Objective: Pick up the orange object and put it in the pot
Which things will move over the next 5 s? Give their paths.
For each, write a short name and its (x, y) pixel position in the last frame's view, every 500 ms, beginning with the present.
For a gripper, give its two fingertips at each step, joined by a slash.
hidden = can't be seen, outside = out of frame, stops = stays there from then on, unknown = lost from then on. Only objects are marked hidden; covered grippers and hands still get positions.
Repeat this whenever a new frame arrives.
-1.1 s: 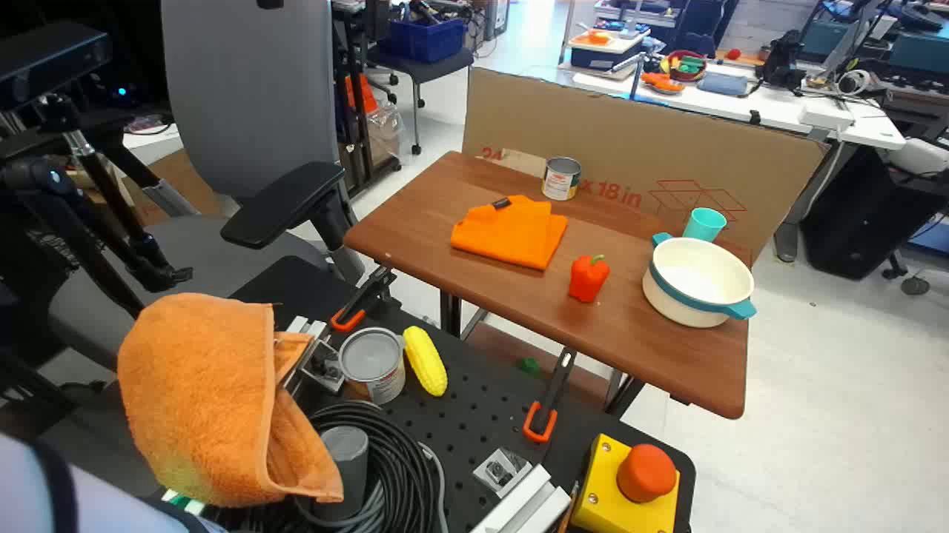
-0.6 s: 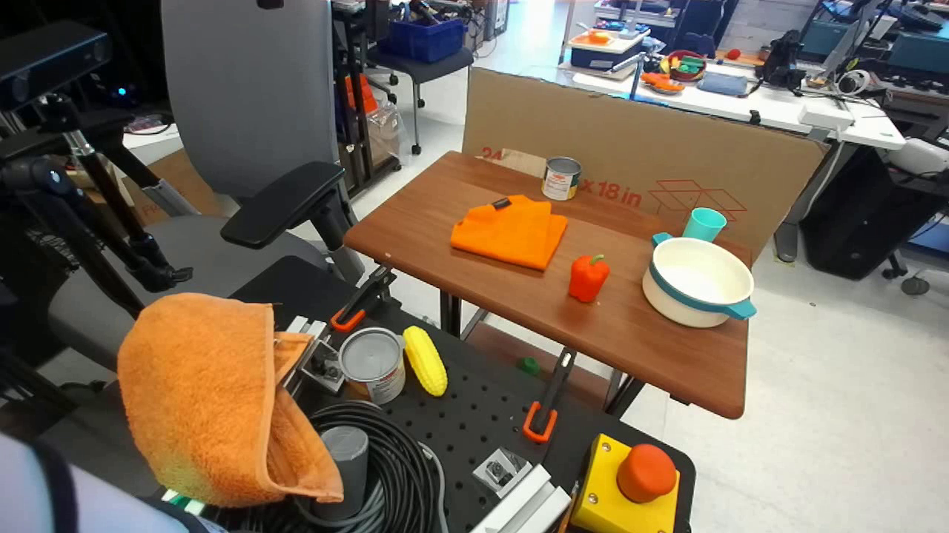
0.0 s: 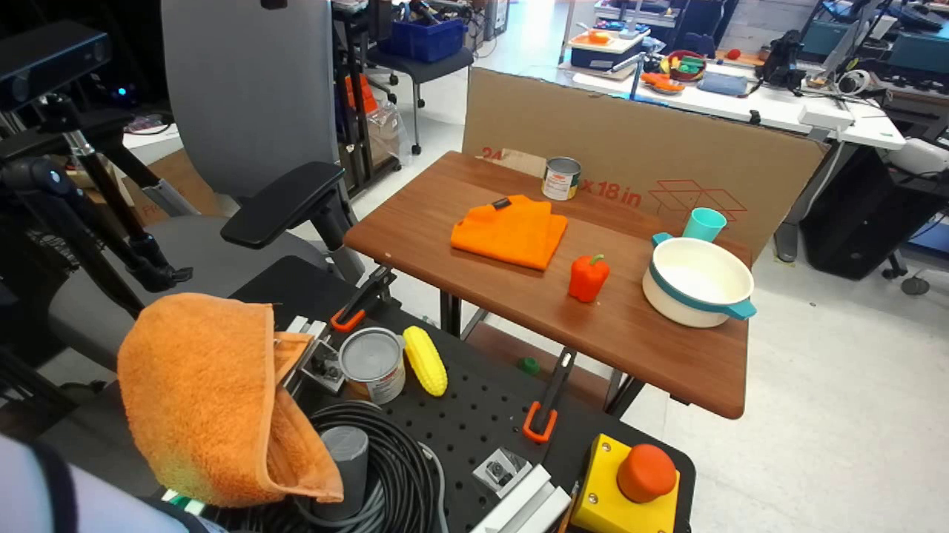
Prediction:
orange bell pepper: (589, 278) (589, 278) (589, 278) (589, 278) (589, 278) (589, 278) (588, 278) (587, 278) (586, 278) (597, 252) (635, 185)
gripper: (380, 35)/(283, 8) (456, 69)/(376, 43) (550, 117)/(487, 92) (605, 157)/(545, 138) (636, 196)/(573, 178) (635, 243)/(572, 224) (626, 262)/(565, 244) (621, 274)/(561, 256) (604, 287)/(566, 277) (612, 265)/(580, 256) (650, 201)/(615, 188)

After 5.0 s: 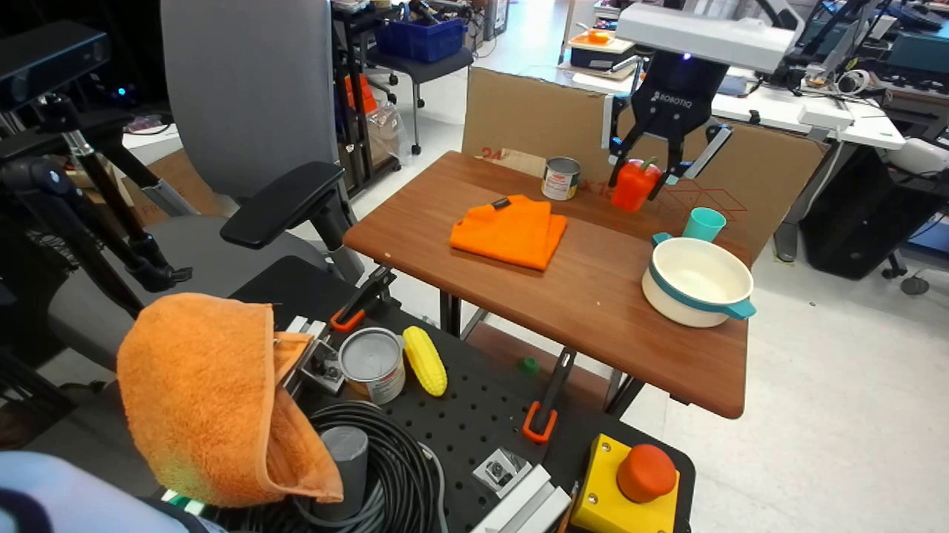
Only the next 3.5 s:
orange bell pepper: (635, 185) (691, 179) (711, 221) (703, 263) (699, 270) (695, 275) (687, 271) (687, 271)
gripper: (650, 201)/(615, 188) (708, 197)/(672, 181) (725, 240)/(692, 223) (713, 279)/(683, 262) (707, 290)/(679, 274) (712, 294)/(674, 273) (734, 274)/(672, 244) (740, 222)/(671, 191)

